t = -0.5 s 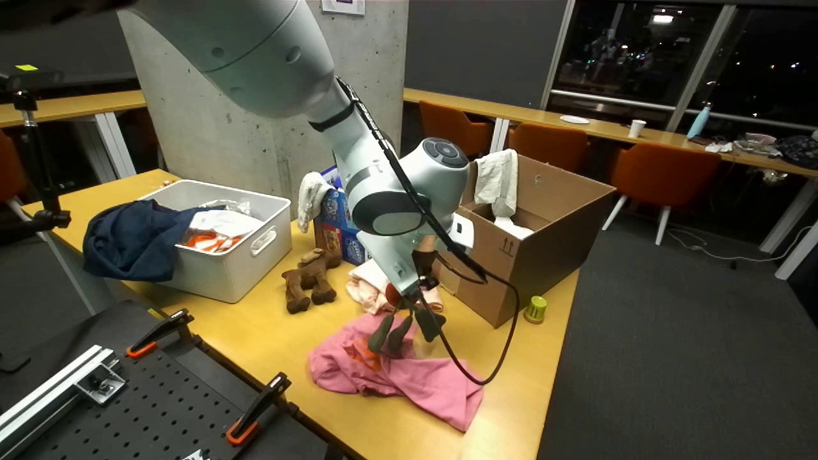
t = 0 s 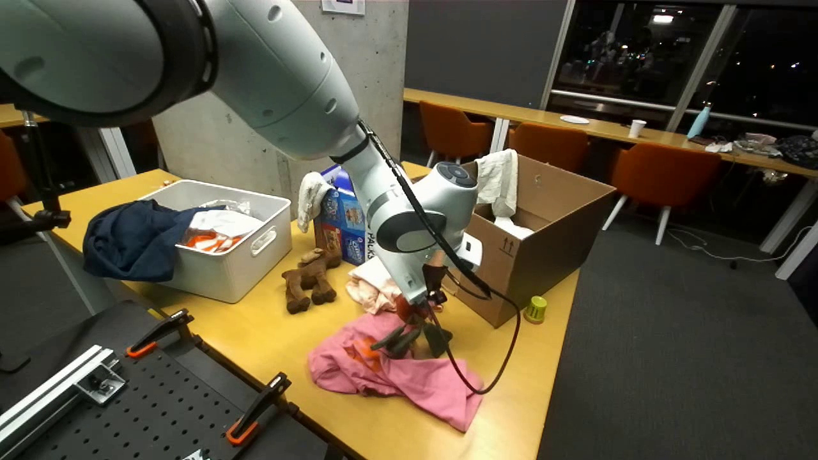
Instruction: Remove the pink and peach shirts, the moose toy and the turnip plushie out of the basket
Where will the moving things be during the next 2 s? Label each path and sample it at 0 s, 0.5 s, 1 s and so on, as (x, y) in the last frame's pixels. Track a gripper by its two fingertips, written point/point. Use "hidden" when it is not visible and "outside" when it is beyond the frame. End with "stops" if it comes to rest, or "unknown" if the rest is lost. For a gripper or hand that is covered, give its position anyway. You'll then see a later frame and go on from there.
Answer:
gripper: (418, 305)/(416, 302) (432, 317)/(428, 311) (432, 323)/(418, 299) (388, 317)/(376, 284) (321, 316)/(317, 281)

